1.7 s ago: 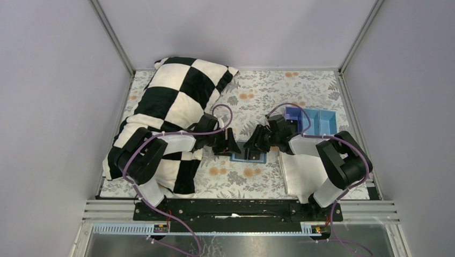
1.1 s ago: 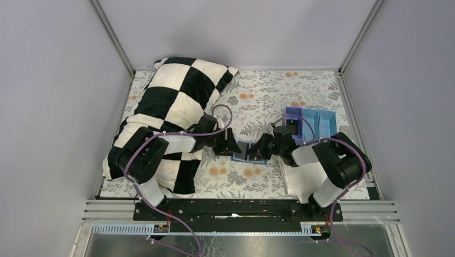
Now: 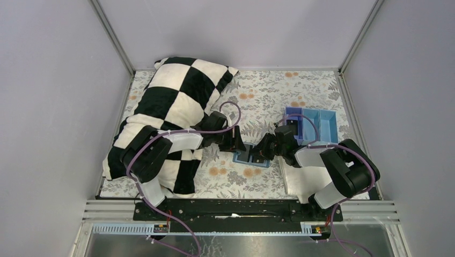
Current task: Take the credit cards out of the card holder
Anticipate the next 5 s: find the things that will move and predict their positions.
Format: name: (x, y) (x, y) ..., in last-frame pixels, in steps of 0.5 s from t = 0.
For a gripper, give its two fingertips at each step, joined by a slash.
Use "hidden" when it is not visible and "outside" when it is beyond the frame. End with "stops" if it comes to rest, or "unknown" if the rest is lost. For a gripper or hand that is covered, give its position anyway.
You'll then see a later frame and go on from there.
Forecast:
black credit card: (245, 153) (246, 153) (247, 153) (253, 151) (261, 141) (285, 123) (294, 122) (294, 124) (295, 125) (296, 128) (296, 130)
robot's left gripper: (237, 151)/(246, 150) (238, 151)/(247, 150) (239, 151)/(248, 150) (239, 151)/(247, 150) (237, 151)/(245, 150) (231, 148)/(241, 147) (229, 147)/(239, 147) stops
robot's right gripper: (250, 152)/(252, 153) (250, 150)/(253, 152) (252, 151)/(252, 151) (256, 150)/(256, 150) (264, 138)/(264, 138) (282, 119)/(282, 119) (299, 116)/(299, 116) (299, 115)/(299, 115) (301, 115)/(301, 115) (300, 117)/(300, 117) (300, 123)/(300, 123)

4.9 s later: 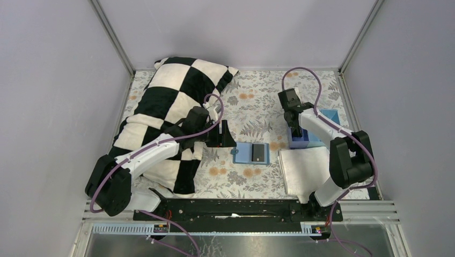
black credit card: (258, 153) (258, 153) (258, 153) (258, 152) (257, 152) (256, 151) (255, 150) (251, 150) (242, 146) (245, 137) (250, 133)
robot's left gripper: (226, 145)/(236, 144) (226, 144)/(236, 144) (239, 152)/(249, 152) (248, 155)/(256, 155) (250, 156)/(256, 155) (251, 154)/(252, 154) (251, 153)/(251, 153) (246, 153)/(246, 153) (238, 150)/(238, 150) (242, 140)/(242, 140) (244, 137)/(244, 137)
robot's right gripper: (300, 122)/(300, 122) (296, 124)/(301, 123) (280, 120)/(287, 121) (263, 154)/(267, 156) (260, 153)/(264, 155) (260, 152)/(262, 153) (261, 153)/(261, 153) (261, 153)/(261, 153) (265, 156)/(265, 156) (258, 134)/(267, 137) (252, 132)/(253, 132)

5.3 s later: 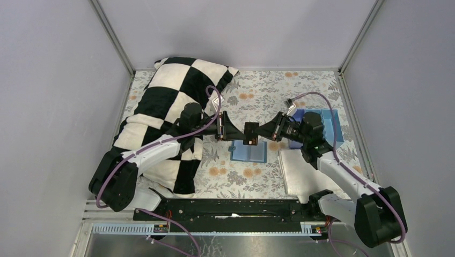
black credit card: (251, 133) (294, 119) (298, 129) stops
robot's left gripper: (243, 137)/(246, 136) (228, 136)/(237, 136) (227, 138)/(235, 138) (228, 140)/(236, 140) (228, 140)/(236, 140) (233, 145)/(241, 145) (237, 152)/(246, 151) (236, 153)/(245, 151) (236, 153)/(245, 152) (236, 153)/(245, 152) (235, 146)/(244, 145)
robot's right gripper: (254, 131)/(254, 131) (297, 113)/(297, 113) (303, 124)/(303, 124) (295, 123)/(295, 123) (291, 123)/(299, 124) (294, 113)/(300, 114) (264, 150)/(270, 152) (257, 150)/(263, 152) (254, 149)/(259, 151) (252, 149)/(257, 151) (256, 149)/(261, 151)

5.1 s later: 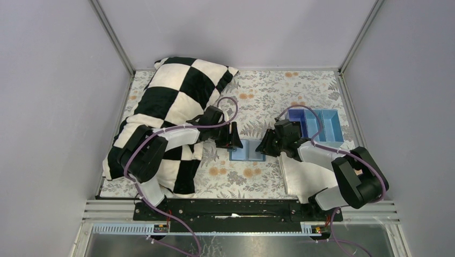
robot's left gripper: (233, 148)/(243, 147) (234, 150)/(244, 148) (234, 150)/(243, 149) (221, 131)/(231, 129) (231, 136)/(241, 135) (238, 150)/(247, 148) (237, 152)/(246, 150) (237, 152)/(246, 151) (232, 147)/(241, 146) stops
robot's right gripper: (256, 150)/(261, 151) (252, 148)/(257, 150) (244, 145)/(248, 147) (230, 144)/(235, 145) (249, 137)/(255, 138) (254, 147)/(260, 148) (253, 147)/(259, 148) (253, 147)/(259, 148) (254, 148)/(260, 149) (251, 148)/(257, 149) (251, 147)/(256, 148)

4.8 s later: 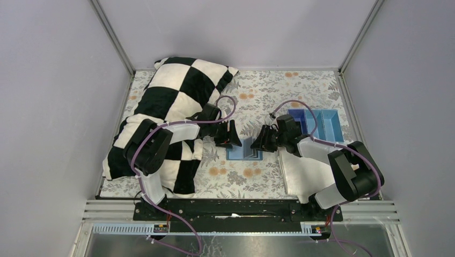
blue card holder: (245, 150) (243, 150) (241, 149) (241, 149) (240, 149) (237, 149) (232, 150) (227, 148) (227, 148) (229, 150) (232, 152)
black credit card: (250, 147) (249, 147) (247, 147) (248, 148) (247, 148) (243, 148) (237, 150) (229, 147) (222, 144) (222, 146) (226, 150)
robot's left gripper: (233, 147)/(242, 145) (233, 144)/(242, 142) (234, 143)/(242, 140) (233, 145)/(242, 143) (233, 146)/(241, 143) (233, 146)/(242, 144) (229, 139)/(237, 136) (218, 126)/(226, 122) (217, 127)/(225, 122) (223, 143)/(231, 139) (234, 154)/(243, 151)
robot's right gripper: (251, 147)/(256, 148) (250, 146)/(255, 147) (249, 144)/(254, 146) (252, 144)/(257, 146) (248, 145)/(253, 147) (245, 144)/(249, 146) (236, 146)/(240, 148) (225, 141)/(228, 142) (222, 137)/(226, 139) (231, 150)/(235, 151) (251, 151)/(256, 153)

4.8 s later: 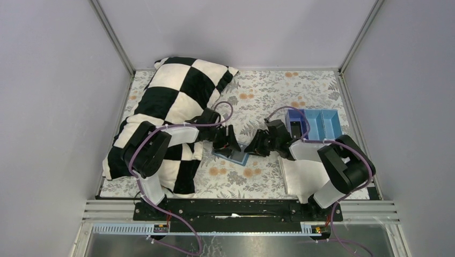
black credit card: (225, 149) (227, 150) (228, 151) (229, 152) (230, 153) (231, 153) (236, 154) (239, 154) stops
robot's left gripper: (232, 154)/(241, 150) (223, 140)/(232, 136) (222, 147)/(228, 145) (225, 147)/(227, 146) (225, 148)/(228, 147) (225, 148)/(227, 147) (222, 148)/(225, 147) (223, 145)/(226, 144) (233, 152)/(236, 151) (233, 153)/(236, 152) (230, 147)/(234, 145)
robot's right gripper: (245, 151)/(249, 152) (248, 145)/(253, 146) (233, 148)/(237, 150) (234, 149)/(235, 149) (235, 150)/(237, 152) (236, 152)/(236, 152) (239, 153)/(239, 153) (243, 154)/(243, 154) (243, 153)/(243, 153) (239, 152)/(241, 153) (244, 144)/(244, 144)

